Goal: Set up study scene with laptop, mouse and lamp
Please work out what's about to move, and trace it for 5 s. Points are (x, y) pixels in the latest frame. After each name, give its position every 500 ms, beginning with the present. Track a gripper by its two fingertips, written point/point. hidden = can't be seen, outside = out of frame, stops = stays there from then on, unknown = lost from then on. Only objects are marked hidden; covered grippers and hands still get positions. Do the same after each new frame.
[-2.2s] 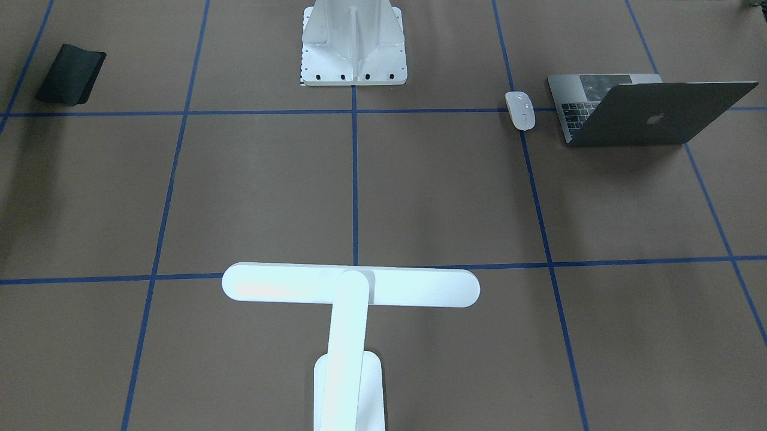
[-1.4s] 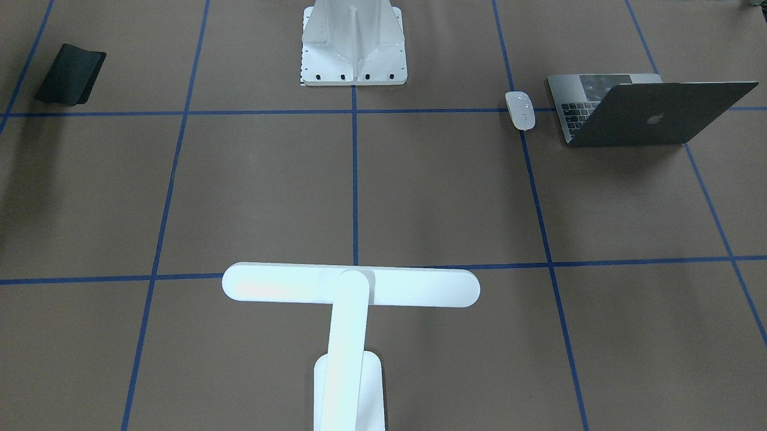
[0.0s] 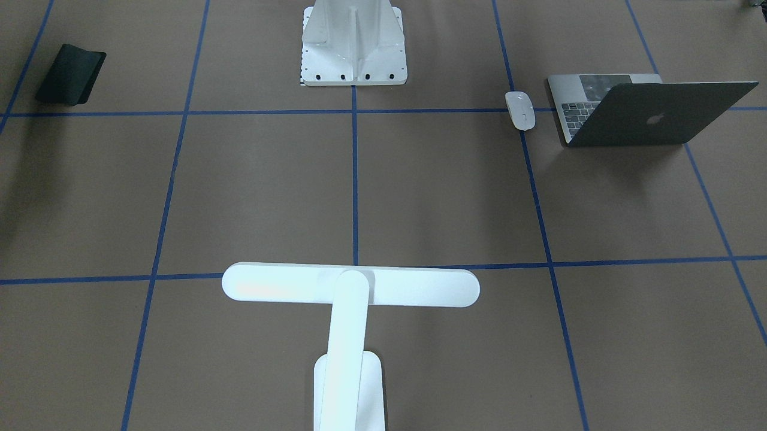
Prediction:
robot's left gripper: outside outside outside outside outside outside (766, 47)/outside (742, 56)/(755, 86) (727, 61)/(740, 92) (718, 65)/(731, 97) (705, 72)/(718, 104)

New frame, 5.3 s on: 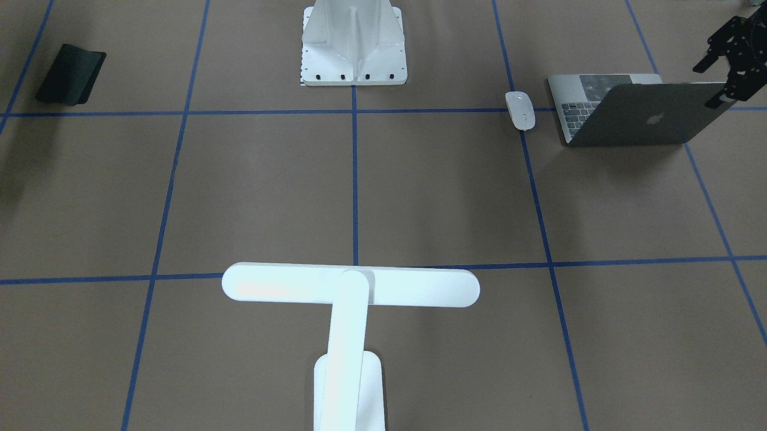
robot's left gripper: (698, 73)/(709, 106) (694, 73)/(704, 106) (685, 76)/(694, 109) (677, 78)/(686, 111) (679, 80)/(687, 112) (680, 83)/(688, 113) (680, 84)/(688, 115) (669, 88)/(675, 116) (667, 99)/(669, 109) (668, 103)/(668, 105) (664, 102)/(665, 104)

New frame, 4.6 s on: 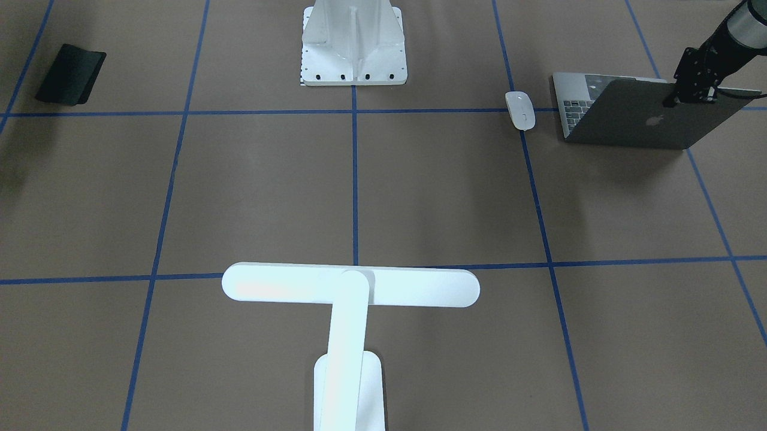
grey open laptop: (644, 111) (638, 107) (633, 102) (631, 96) (629, 90) (626, 85) (620, 85) (608, 81) (596, 78) (584, 74) (564, 78)
robot's left gripper: (667, 103)/(667, 105) (663, 101)/(663, 103) (646, 92)/(647, 94) (637, 86)/(637, 88) (641, 74)/(641, 76) (638, 73)/(638, 75) (631, 73)/(631, 75) (618, 72)/(618, 74) (604, 68)/(604, 71) (589, 63)/(588, 66) (567, 66)/(567, 68)

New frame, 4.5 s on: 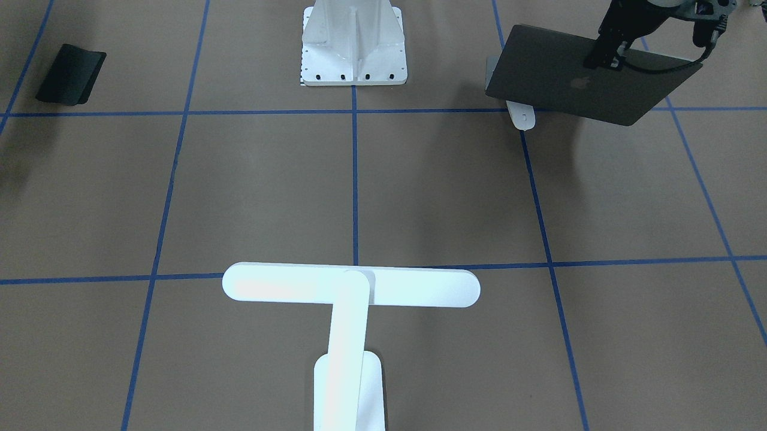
grey open laptop: (585, 74) (565, 77) (544, 81) (521, 83) (496, 89) (473, 100) (450, 118) (435, 137) (426, 154) (417, 172) (405, 192)
robot's left gripper: (589, 63)/(589, 66) (568, 66)/(567, 68) (545, 71)/(544, 74) (521, 74)/(520, 76) (495, 78)/(494, 80) (472, 89)/(472, 92) (451, 112)/(451, 114) (432, 127)/(432, 130) (422, 148)/(422, 150) (419, 168)/(419, 171) (406, 190)/(406, 193)

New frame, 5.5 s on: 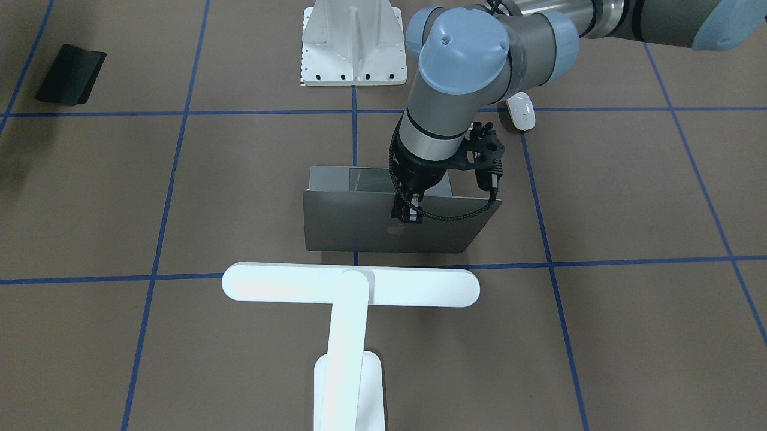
grey open laptop: (393, 212) (391, 223) (390, 235) (388, 245) (388, 251) (387, 256) stops
robot's left gripper: (398, 212)/(398, 215) (396, 225)/(396, 227) (397, 245)/(397, 247) (394, 261)/(395, 264) (394, 271)/(394, 274) (390, 278)/(390, 280) (387, 275)/(387, 277) (386, 268)/(386, 278) (387, 254)/(386, 284) (396, 223)/(394, 268) (425, 187)/(420, 228)

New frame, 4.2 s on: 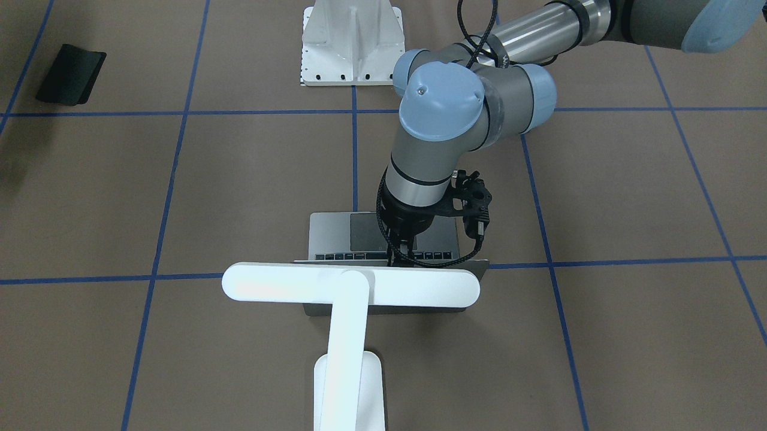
robot's left gripper: (392, 238)/(390, 281) (402, 211)/(399, 255) (443, 170)/(435, 207) (480, 144)/(464, 175) (515, 129)/(490, 154) (550, 118)/(518, 137) (589, 110)/(551, 122) (631, 107)/(588, 114) (652, 107)/(607, 111) (684, 105)/(638, 107) (694, 102)/(648, 104)

